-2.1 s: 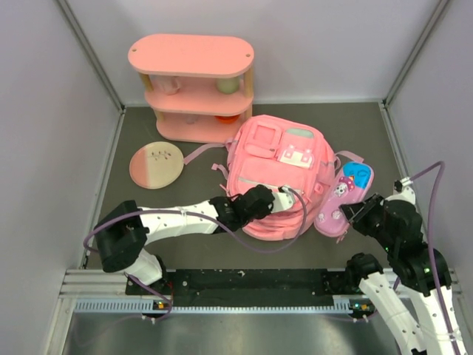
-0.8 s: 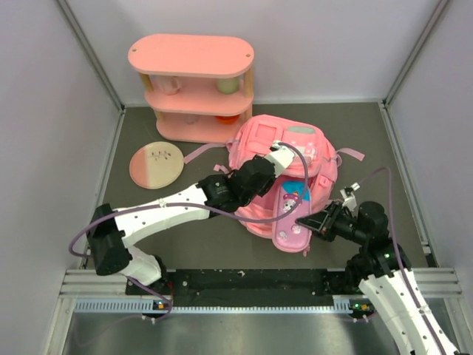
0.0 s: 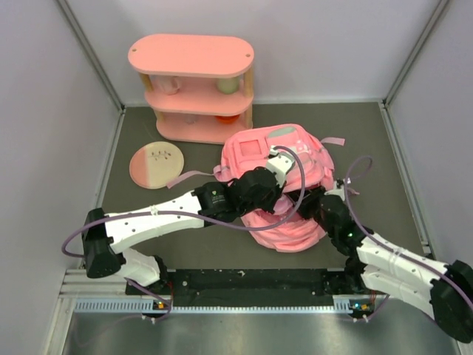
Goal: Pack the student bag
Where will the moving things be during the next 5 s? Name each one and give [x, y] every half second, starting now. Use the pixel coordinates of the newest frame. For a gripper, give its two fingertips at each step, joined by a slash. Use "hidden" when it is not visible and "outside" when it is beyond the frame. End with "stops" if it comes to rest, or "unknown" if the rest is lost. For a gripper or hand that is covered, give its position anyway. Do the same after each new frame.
pink backpack: [279, 186] [279, 186] [279, 189] [279, 189] [279, 190] [279, 191] [279, 191] [278, 192] [278, 191] [275, 189] [264, 185]
robot's left gripper: [280, 194]/[280, 194] [280, 194]/[280, 194] [277, 198]/[277, 198] [277, 198]/[277, 198] [276, 198]/[276, 198] [270, 200]/[285, 211] [216, 182]/[241, 186] [212, 198]/[233, 196] [235, 198]/[249, 196] [246, 197]/[246, 197] [240, 208]/[242, 207]
robot's right gripper: [287, 192]/[287, 194] [279, 181]/[280, 182] [283, 189]/[287, 196] [276, 184]/[276, 185] [294, 194]/[299, 202] [319, 208]/[327, 216] [326, 202]/[341, 210] [296, 217]/[312, 220] [290, 227]/[302, 231] [298, 220]/[312, 224] [297, 195]/[307, 197]

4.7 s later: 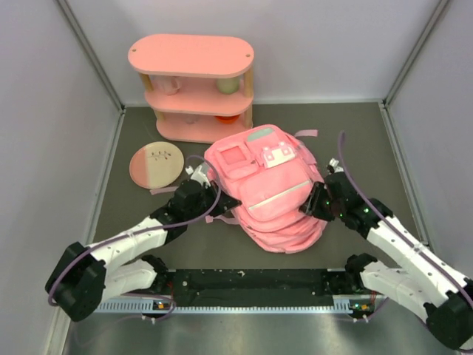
pink backpack: [268, 187] [260, 183] stops
robot's left gripper: [240, 203]/[240, 203] [242, 213]/[247, 211] [229, 216]/[246, 209] [220, 206]/[235, 198] [229, 200]/[235, 197] stops
robot's right gripper: [301, 208]/[309, 210] [301, 185]/[321, 189] [294, 218]/[307, 222] [267, 233]/[281, 240] [257, 214]/[263, 226] [252, 220]/[257, 230] [254, 217]/[259, 227] [258, 225]/[258, 225] stops

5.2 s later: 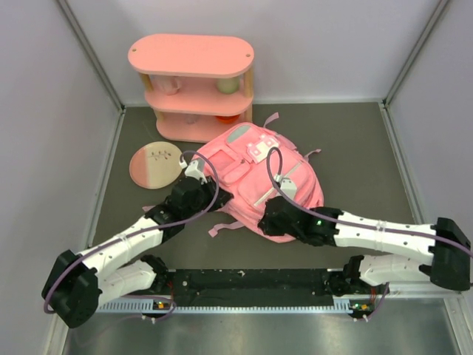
robot's left gripper: [228, 196]/[231, 195] [226, 198]/[229, 197] [226, 198]/[229, 198] [227, 198]/[229, 198] [227, 198]/[229, 198] [227, 198]/[229, 198] [226, 198]/[229, 198] [225, 190]/[228, 189] [211, 198]/[228, 196] [217, 218]/[230, 211] [235, 217]/[244, 210]
robot's right gripper: [260, 223]/[260, 223] [269, 222]/[269, 222] [257, 228]/[267, 225] [255, 230]/[262, 228] [257, 232]/[261, 230] [259, 231]/[259, 231] [268, 232]/[268, 232] [274, 233]/[274, 233] [263, 235]/[263, 235] stops

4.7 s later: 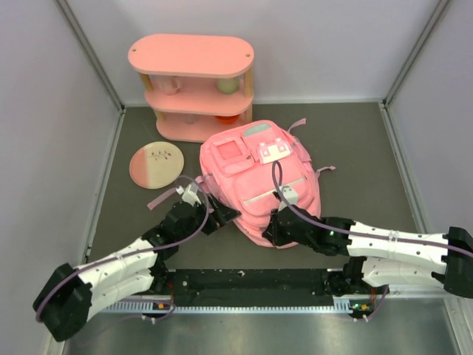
pink backpack: [262, 182] [263, 181] [258, 184] [257, 186] [257, 187] [255, 188] [252, 189] [249, 191] [248, 189] [253, 187] [253, 188]
robot's left gripper: [227, 221]/[239, 212] [240, 212]/[245, 208] [236, 208]/[236, 208] [223, 204]/[223, 204] [209, 216]/[222, 209] [219, 223]/[229, 215] [232, 221]/[232, 220] [210, 219]/[210, 219] [213, 214]/[213, 214] [202, 215]/[220, 211] [196, 213]/[209, 205]
robot's right gripper: [264, 234]/[264, 234] [266, 234]/[266, 234] [267, 234]/[267, 234] [270, 234]/[270, 234] [268, 234]/[268, 234] [268, 234]/[268, 234] [268, 234]/[268, 234] [271, 236]/[271, 236] stops

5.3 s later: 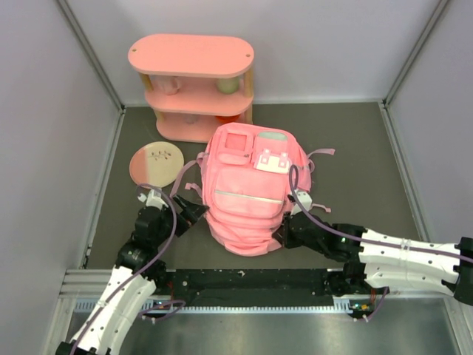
robot's left gripper: [194, 219]/[207, 207] [196, 217]/[208, 206] [213, 230]/[223, 222] [218, 232]/[231, 221] [214, 220]/[214, 220] stops
robot's right gripper: [274, 235]/[274, 235] [275, 234]/[275, 234] [275, 235]/[275, 235] [275, 235]/[275, 235] [276, 234]/[276, 234] [279, 228]/[279, 228] [290, 216]/[290, 216] [285, 221]/[285, 221] [282, 226]/[282, 226] [279, 228]/[279, 228] [277, 229]/[279, 229]

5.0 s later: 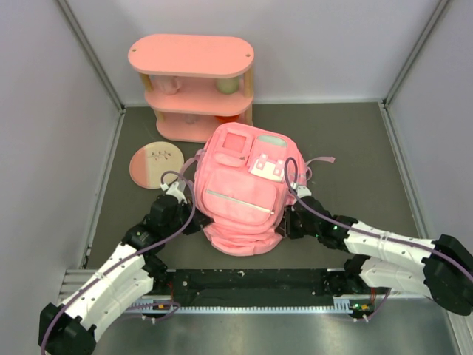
pink backpack: [248, 189] [248, 188] [248, 188] [248, 187] [249, 187] [252, 188] [262, 191] [262, 192] [262, 192] [274, 189] [275, 189]
robot's left gripper: [211, 220]/[211, 220] [211, 220]/[211, 220] [211, 219]/[211, 219] [212, 218]/[212, 218] [213, 219]/[213, 219] [219, 221]/[219, 221] [223, 229]/[240, 231] [186, 205]/[211, 203] [201, 191]/[220, 185] [229, 193]/[242, 189] [183, 196]/[206, 190]
robot's right gripper: [277, 229]/[279, 229] [278, 229]/[278, 229] [288, 215]/[288, 215] [293, 199]/[293, 199] [293, 195]/[293, 195] [296, 190]/[312, 196] [301, 196]/[318, 203] [300, 205]/[316, 213] [294, 214]/[307, 222] [301, 207]/[317, 215] [322, 184]/[345, 193]

